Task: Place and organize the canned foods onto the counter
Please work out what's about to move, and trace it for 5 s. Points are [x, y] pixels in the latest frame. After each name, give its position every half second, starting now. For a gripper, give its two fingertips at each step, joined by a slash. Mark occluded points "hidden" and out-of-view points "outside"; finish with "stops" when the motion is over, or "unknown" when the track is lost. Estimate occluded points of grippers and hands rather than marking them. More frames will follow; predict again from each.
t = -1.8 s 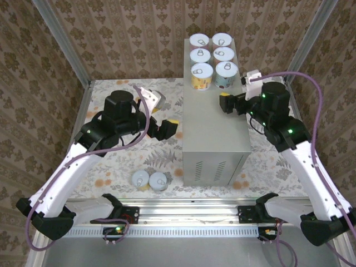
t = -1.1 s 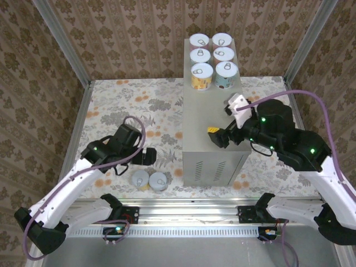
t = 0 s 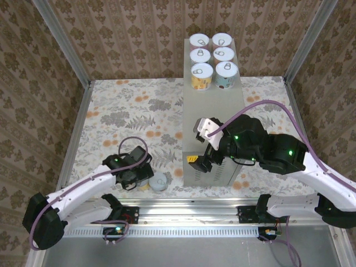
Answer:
yellow can: [141, 180] [141, 180] [143, 178] [143, 178] [143, 177] [144, 131] [162, 115] [172, 122] [174, 124] [179, 123] [185, 123]
robot's left gripper: [131, 180]/[147, 173] [130, 178]/[143, 171] [130, 176]/[147, 168] [134, 176]/[152, 169] [136, 175]/[149, 170] [134, 130]/[149, 128] [151, 107]/[163, 110] [166, 116]/[174, 124] [168, 119]/[176, 128] [170, 116]/[178, 127] [182, 116]/[189, 134]
robot's right gripper: [188, 156]/[199, 130] [186, 158]/[196, 131] [185, 157]/[195, 131] [184, 156]/[195, 130] [184, 157]/[194, 131] [192, 164]/[202, 136] [194, 158]/[205, 130] [176, 143]/[189, 115] [169, 136]/[181, 111] [170, 133]/[181, 113] [178, 133]/[192, 117]

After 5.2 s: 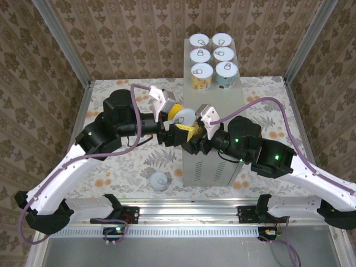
yellow can: [187, 122] [194, 121] [203, 112] [204, 112] [205, 112] [202, 104] [200, 95] stops
robot's left gripper: [187, 113]/[194, 130] [196, 110]/[204, 125] [202, 101]/[213, 116] [205, 98]/[217, 114] [197, 104]/[211, 123] [197, 101]/[210, 116] [194, 89]/[206, 102] [196, 86]/[208, 99] [190, 91]/[206, 108] [168, 92]/[186, 106] [169, 86]/[187, 99]
robot's right gripper: [179, 133]/[193, 118] [184, 135]/[201, 117] [218, 129]/[241, 113] [230, 131]/[255, 117] [226, 131]/[251, 117] [234, 123]/[261, 112] [233, 121]/[261, 111] [234, 119]/[262, 110] stops

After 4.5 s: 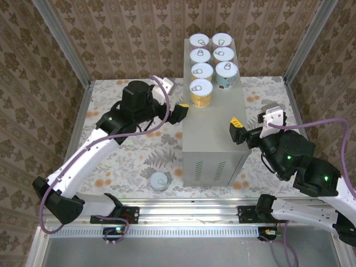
robot's left gripper: [168, 92]/[186, 106] [169, 86]/[187, 99] [171, 84]/[189, 97] [171, 84]/[189, 96] [165, 85]/[184, 96] [149, 109]/[168, 119] [147, 160]/[166, 167] [147, 177]/[165, 186] [149, 179]/[165, 186] [146, 165]/[160, 170] [134, 131]/[148, 139]
robot's right gripper: [234, 117]/[263, 108] [235, 117]/[264, 109] [237, 118]/[265, 109] [237, 118]/[265, 110] [234, 119]/[262, 110] [220, 126]/[244, 110] [195, 147]/[209, 124] [189, 166]/[197, 140] [188, 173]/[195, 145] [189, 173]/[196, 145] [191, 164]/[201, 137]

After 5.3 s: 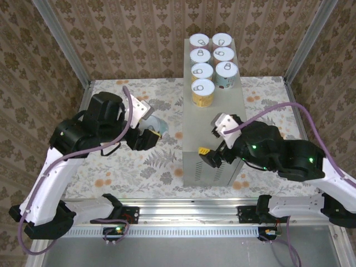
light blue can: [154, 127] [179, 132] [197, 133] [201, 134] [202, 134] [202, 134] [202, 133] [205, 130] [209, 129] [212, 129] [213, 128]
robot's left gripper: [146, 124]/[158, 136] [170, 123]/[176, 140] [193, 124]/[197, 142] [198, 126]/[201, 143] [198, 128]/[200, 146] [198, 127]/[200, 149] [194, 119]/[198, 145] [203, 115]/[208, 136] [209, 116]/[213, 132] [214, 116]/[218, 132] [215, 111]/[221, 132]
robot's right gripper: [201, 147]/[218, 124] [222, 144]/[242, 124] [219, 150]/[238, 128] [204, 147]/[223, 123] [194, 145]/[208, 125] [194, 146]/[206, 128] [194, 143]/[207, 127] [194, 138]/[208, 125] [199, 138]/[216, 123] [206, 142]/[227, 124] [216, 143]/[237, 126]

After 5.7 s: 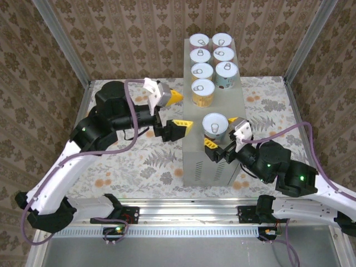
light blue can: [215, 127] [221, 115] [228, 103] [230, 95] [229, 94] stops
robot's left gripper: [183, 99]/[192, 123] [176, 100]/[186, 122] [174, 98]/[186, 119] [173, 94]/[187, 114] [175, 94]/[188, 113] [176, 94]/[189, 113] [178, 95]/[191, 112] [178, 95]/[191, 112] [178, 95]/[191, 112] [178, 95]/[192, 112] [178, 93]/[193, 109]
robot's right gripper: [206, 138]/[227, 121] [216, 121]/[233, 112] [224, 104]/[241, 98] [223, 96]/[239, 91] [220, 97]/[238, 90] [223, 101]/[244, 93] [224, 102]/[242, 95] [223, 101]/[240, 94] [223, 100]/[239, 93] [221, 101]/[241, 93] [241, 107]/[267, 98]

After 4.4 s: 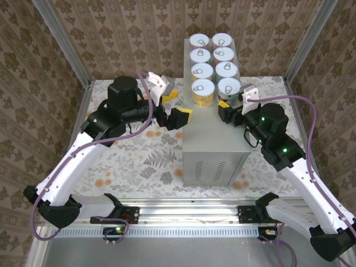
robot's left gripper: [178, 95]/[192, 112] [179, 94]/[193, 111] [170, 87]/[188, 99] [170, 88]/[188, 97] [172, 89]/[190, 98] [173, 90]/[191, 99] [165, 89]/[183, 96] [134, 94]/[156, 98] [101, 110]/[124, 108] [100, 124]/[120, 121] [105, 130]/[124, 129]
robot's right gripper: [221, 101]/[240, 93] [236, 106]/[262, 97] [249, 116]/[275, 108] [252, 120]/[279, 112] [252, 120]/[279, 112] [252, 120]/[279, 112] [248, 121]/[274, 112] [258, 103]/[286, 104] [271, 109]/[294, 118] [258, 122]/[277, 132] [252, 127]/[270, 134]

